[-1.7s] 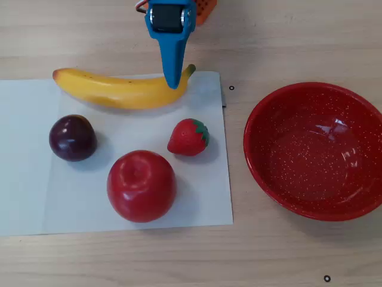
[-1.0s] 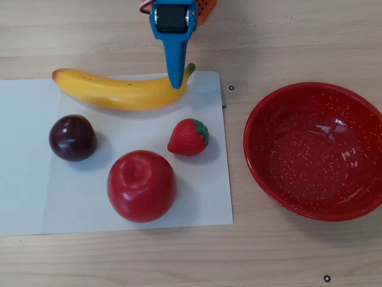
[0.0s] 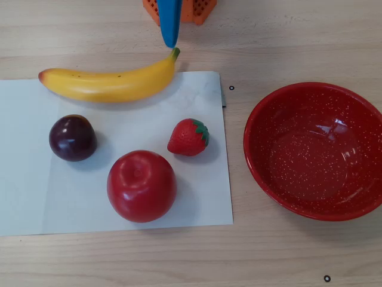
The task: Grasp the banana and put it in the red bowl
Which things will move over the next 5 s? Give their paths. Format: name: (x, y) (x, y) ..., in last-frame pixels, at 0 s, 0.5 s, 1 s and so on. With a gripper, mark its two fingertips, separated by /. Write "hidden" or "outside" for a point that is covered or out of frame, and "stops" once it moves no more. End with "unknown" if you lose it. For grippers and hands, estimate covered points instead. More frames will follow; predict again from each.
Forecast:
yellow banana: (111, 84) (111, 84) (111, 84) (111, 84) (111, 84) (111, 84) (111, 84) (111, 84) (110, 83) (108, 82) (106, 71)
blue robot gripper: (171, 47)/(171, 42) (144, 39)/(146, 34) (117, 32)/(120, 26) (91, 24)/(95, 19) (115, 58)/(116, 53) (116, 91)/(115, 70) (115, 110)/(111, 71) (120, 122)/(111, 71) (122, 126)/(111, 71) (119, 114)/(110, 70) (114, 98)/(106, 59)

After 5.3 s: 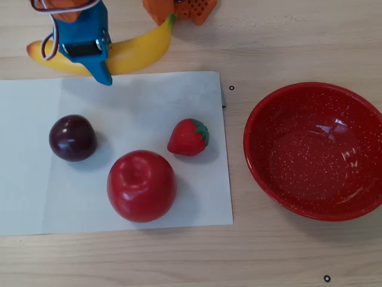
yellow banana: (103, 56) (90, 56) (141, 68) (254, 63) (299, 118) (317, 150) stops
blue robot gripper: (109, 84)/(102, 43) (90, 87)/(88, 42) (155, 103)/(153, 55) (285, 92)/(263, 45) (337, 139)/(304, 100) (349, 158)/(307, 132) (330, 121)/(311, 111) (270, 64)/(263, 58) (217, 35)/(214, 29) (186, 50)/(186, 44) (182, 70)/(182, 63)

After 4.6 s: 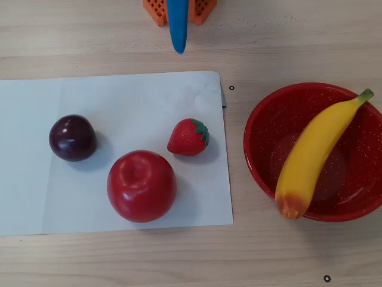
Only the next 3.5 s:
blue robot gripper: (180, 53)/(180, 47) (183, 74)/(182, 66) (185, 96)/(184, 85) (184, 89)/(183, 80) stops

